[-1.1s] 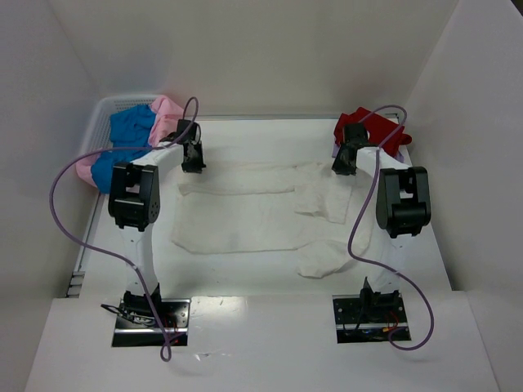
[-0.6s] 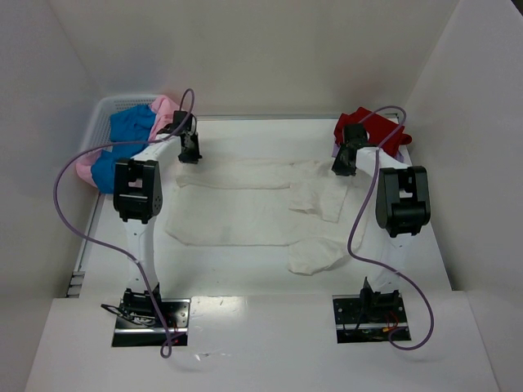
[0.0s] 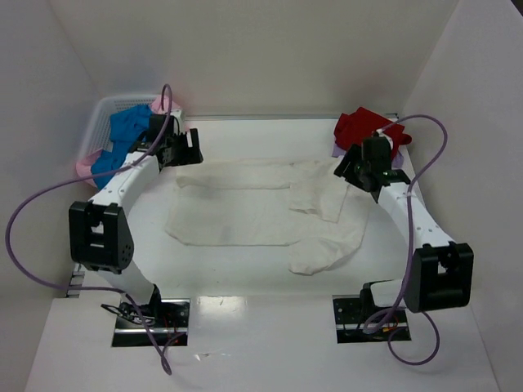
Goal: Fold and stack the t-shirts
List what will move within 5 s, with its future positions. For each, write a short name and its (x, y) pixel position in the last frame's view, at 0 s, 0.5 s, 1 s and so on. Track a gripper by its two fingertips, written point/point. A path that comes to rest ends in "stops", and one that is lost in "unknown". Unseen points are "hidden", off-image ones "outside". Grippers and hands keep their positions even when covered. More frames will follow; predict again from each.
robot's left gripper: (180, 161)/(202, 159) (175, 192)/(199, 187) (179, 193)/(202, 187) (182, 196)/(205, 191) (182, 197)/(205, 191) (181, 197)/(204, 191) (179, 197)/(203, 191) (178, 198)/(201, 192) (168, 200)/(192, 192) (159, 217)/(183, 210) (162, 226)/(186, 220)
robot's right gripper: (335, 172)/(351, 180) (307, 219)/(325, 228) (310, 238)/(332, 252) (317, 238)/(337, 254) (315, 244)/(337, 257) (322, 252)/(342, 260) (329, 257)/(337, 260) (330, 251)/(330, 251) (333, 225)/(333, 225) (339, 213)/(339, 213) (337, 211)/(337, 211)

